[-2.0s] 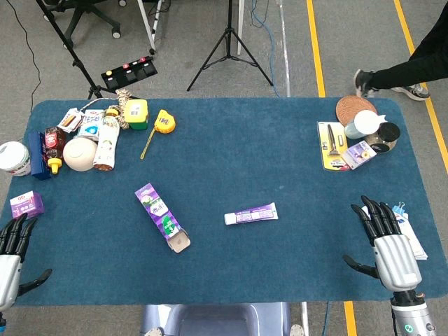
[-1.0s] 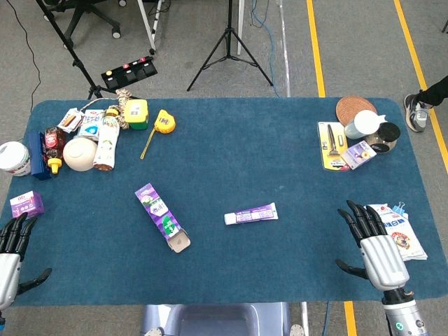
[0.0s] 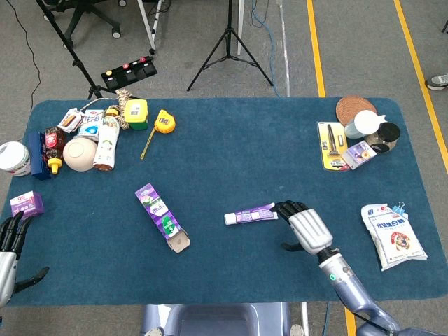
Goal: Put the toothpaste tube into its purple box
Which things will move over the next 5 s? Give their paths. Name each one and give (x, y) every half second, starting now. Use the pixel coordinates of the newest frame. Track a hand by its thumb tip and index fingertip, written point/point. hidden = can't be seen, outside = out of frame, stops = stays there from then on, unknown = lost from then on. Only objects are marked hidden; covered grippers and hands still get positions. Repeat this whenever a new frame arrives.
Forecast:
purple toothpaste tube: (251, 214) (251, 214) (251, 214) (252, 215) (256, 214) (267, 214) (274, 217) (282, 211) (286, 211) (279, 220) (265, 233)
purple toothpaste box: (162, 217) (162, 217) (162, 217) (162, 217) (162, 217) (162, 217) (162, 217) (162, 217) (162, 218) (167, 211) (176, 202)
left robot hand: (48, 268)/(33, 216) (47, 266)/(30, 214) (45, 265)/(27, 213) (45, 265)/(28, 213) (53, 260)/(38, 209) (80, 240)/(88, 194) (130, 224)/(160, 197) (154, 218)/(178, 200) (154, 218)/(182, 198) (149, 216)/(171, 197) (158, 208)/(180, 187)
right robot hand: (282, 246)/(270, 209) (260, 234)/(249, 207) (255, 227)/(246, 205) (255, 225)/(247, 205) (259, 224)/(250, 203) (270, 222)/(262, 204) (277, 224)/(270, 206) (283, 218)/(278, 200) (288, 218)/(282, 200) (281, 228)/(274, 209) (269, 239)/(260, 222)

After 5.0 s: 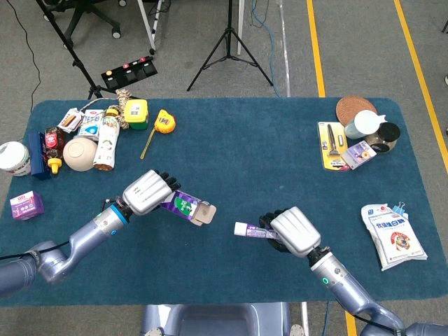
purple toothpaste tube: (265, 233) (249, 231) (240, 229) (234, 229) (238, 226) (239, 223) (240, 222) (242, 221) (234, 228) (236, 222) (242, 219)
purple toothpaste box: (176, 202) (185, 205) (191, 208) (195, 211) (196, 212) (194, 211) (193, 209) (194, 208) (195, 210) (193, 206) (201, 210)
left robot hand: (158, 208)/(180, 187) (167, 211)/(189, 189) (172, 215)/(194, 192) (176, 218)/(199, 195) (177, 219)/(199, 196) (174, 218)/(197, 194) (174, 217)/(196, 193) (174, 216)/(196, 191) (178, 216)/(199, 192) (178, 213)/(199, 190) (185, 217)/(206, 193)
right robot hand: (269, 239)/(260, 222) (253, 238)/(244, 220) (245, 236)/(235, 217) (239, 236)/(229, 217) (242, 233)/(233, 214) (244, 230)/(234, 211) (246, 229)/(237, 210) (246, 228)/(237, 209) (237, 234)/(227, 216) (237, 229)/(226, 211) (237, 227)/(227, 211)

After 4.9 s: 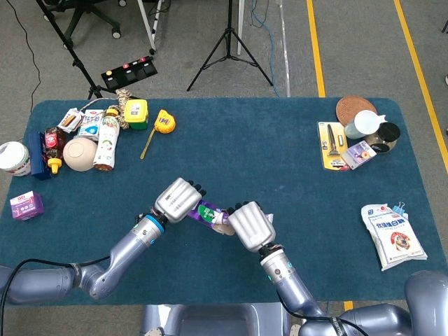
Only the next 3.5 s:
purple toothpaste tube: (243, 219) (237, 220) (231, 220) hidden hidden hidden hidden hidden
purple toothpaste box: (200, 210) (206, 211) (210, 213) (215, 213) (223, 211) (214, 204) (197, 197) (192, 195)
left robot hand: (184, 216)/(205, 193) (188, 218)/(209, 192) (193, 220)/(212, 194) (200, 222)/(215, 194) (209, 223)/(213, 192) (210, 217)/(216, 190) (183, 207)/(194, 181) (170, 205)/(183, 164)
right robot hand: (239, 227)/(229, 211) (232, 228)/(221, 213) (230, 227)/(219, 212) (229, 223)/(216, 205) (219, 217)/(203, 188) (253, 200)/(241, 160) (288, 178)/(278, 144) (327, 176)/(323, 133)

